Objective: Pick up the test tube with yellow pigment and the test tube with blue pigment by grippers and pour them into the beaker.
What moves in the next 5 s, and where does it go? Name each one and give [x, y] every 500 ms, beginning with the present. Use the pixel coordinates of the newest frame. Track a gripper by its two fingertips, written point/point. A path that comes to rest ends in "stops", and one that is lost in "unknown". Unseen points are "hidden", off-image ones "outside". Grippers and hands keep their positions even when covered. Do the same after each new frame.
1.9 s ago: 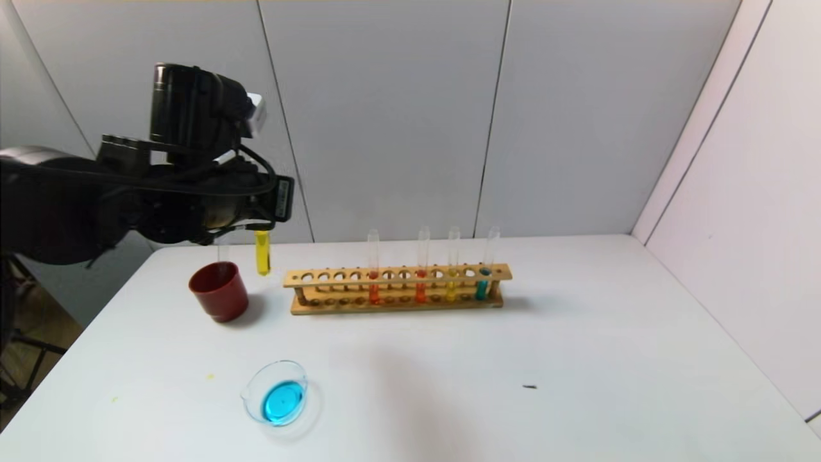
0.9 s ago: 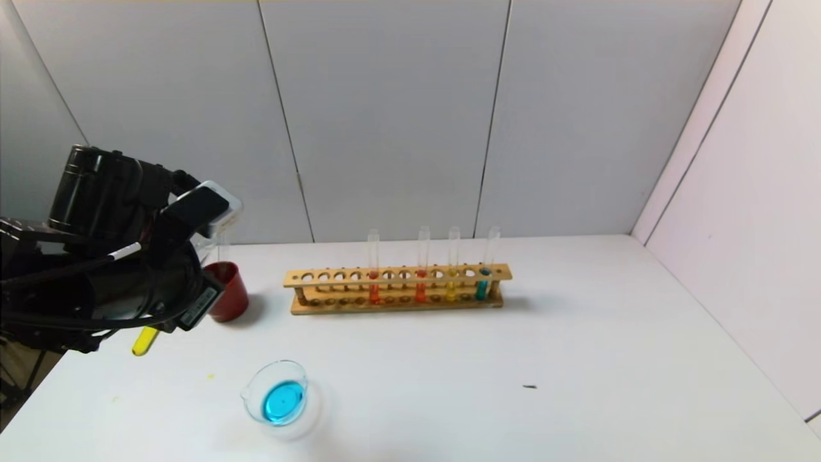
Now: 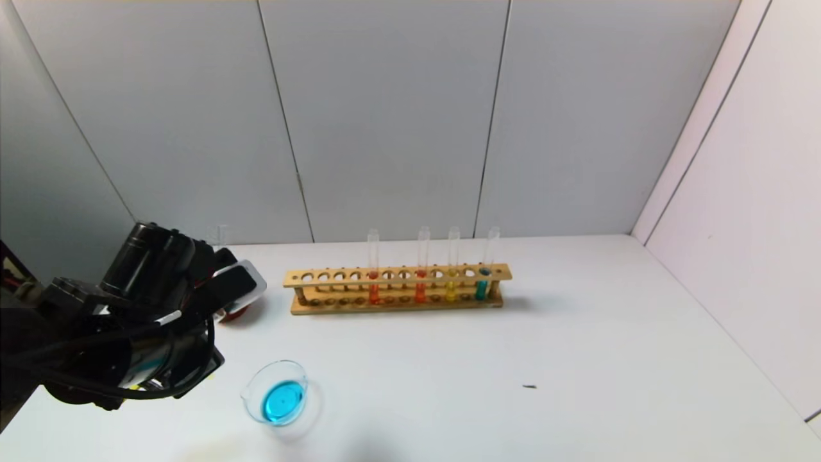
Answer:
test tube with yellow liquid: [173, 350] [179, 377] [187, 395] [190, 406] [191, 408] [190, 407] [189, 405] [186, 401] [179, 394] [182, 387] [188, 382]
robot's left gripper: [200, 327]/[207, 336] [208, 351]/[214, 362] [220, 368]/[224, 379] [227, 388]/[229, 400] [232, 389]/[233, 402] [230, 386]/[230, 398] [226, 391]/[227, 403] [217, 387]/[217, 399] [223, 385]/[222, 398] [219, 376]/[217, 389] [225, 378]/[223, 391]

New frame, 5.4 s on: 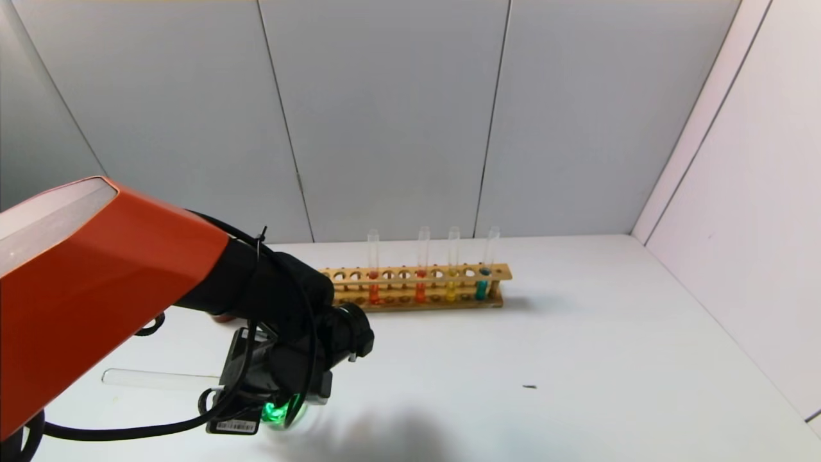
test tube with yellow liquid: [190, 382] [191, 384] [196, 386] [203, 386] [225, 350] [209, 299] [197, 263] [189, 232] [195, 240] [201, 250] [208, 261]
robot's left gripper: [226, 382]/[222, 395] [227, 384]/[223, 397] [227, 384]/[223, 397] [239, 379]/[238, 392] [257, 335]/[262, 345] [229, 274]/[239, 280] [199, 220]/[210, 223] [188, 207]/[199, 207] [195, 211]/[205, 210] [201, 224]/[210, 223] [203, 240]/[213, 239]

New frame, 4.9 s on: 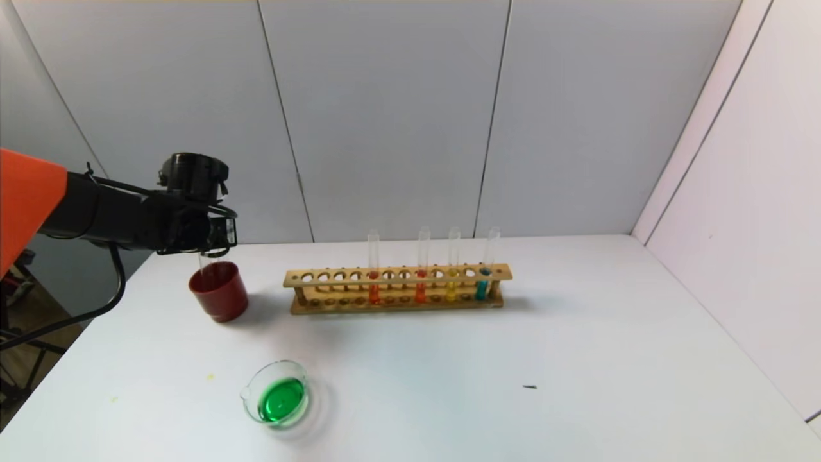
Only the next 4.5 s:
robot's left gripper: [203, 239]/[213, 238] [203, 247]/[215, 246] [182, 246]/[229, 240] [165, 238]/[229, 231] [119, 233]/[199, 226] outside/[68, 274] outside outside outside outside

